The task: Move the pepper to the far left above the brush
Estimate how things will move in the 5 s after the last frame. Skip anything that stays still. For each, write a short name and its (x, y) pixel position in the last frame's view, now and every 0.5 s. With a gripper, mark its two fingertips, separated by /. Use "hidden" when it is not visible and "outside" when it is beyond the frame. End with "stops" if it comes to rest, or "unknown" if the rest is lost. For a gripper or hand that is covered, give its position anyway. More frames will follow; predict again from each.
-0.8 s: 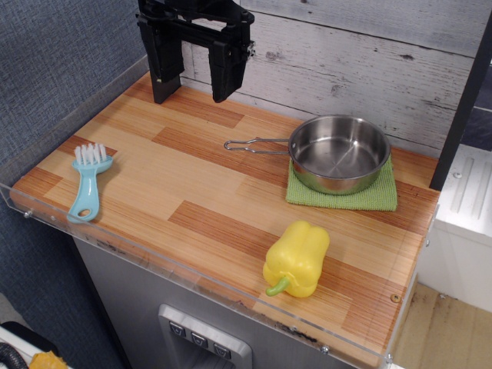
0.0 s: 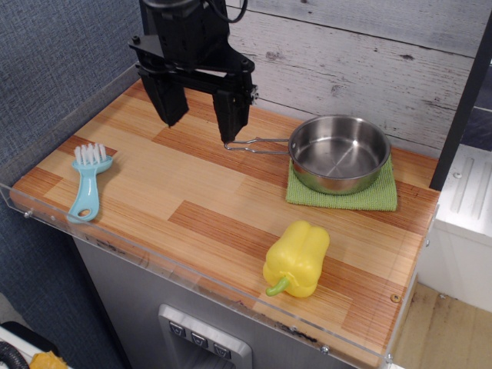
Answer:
yellow bell pepper: (296, 259) (296, 259) (296, 259) (309, 279) (313, 286) (310, 276) (278, 193) (202, 136) (158, 112) (144, 113) (150, 122)
black robot gripper: (170, 126)/(228, 143) (240, 162)/(301, 184) (280, 207)/(341, 233) (291, 253)/(350, 284) (294, 264)/(349, 297) (294, 254)/(346, 287) (263, 174)/(312, 200) (189, 118)/(230, 139) (146, 98)/(183, 116) (130, 100)/(165, 115) (132, 105)/(171, 119)

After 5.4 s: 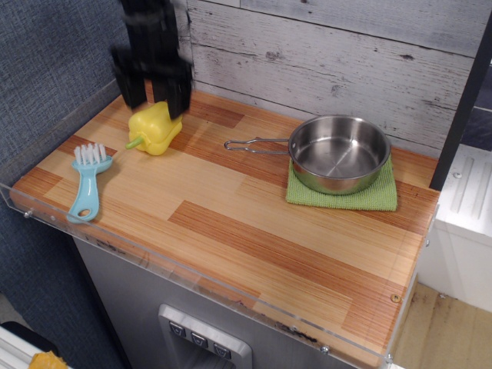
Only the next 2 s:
black robot gripper: (133, 108)/(175, 119) (182, 113)/(234, 133) (231, 118)/(293, 147) (217, 154)/(278, 180) (205, 176)/(263, 199)

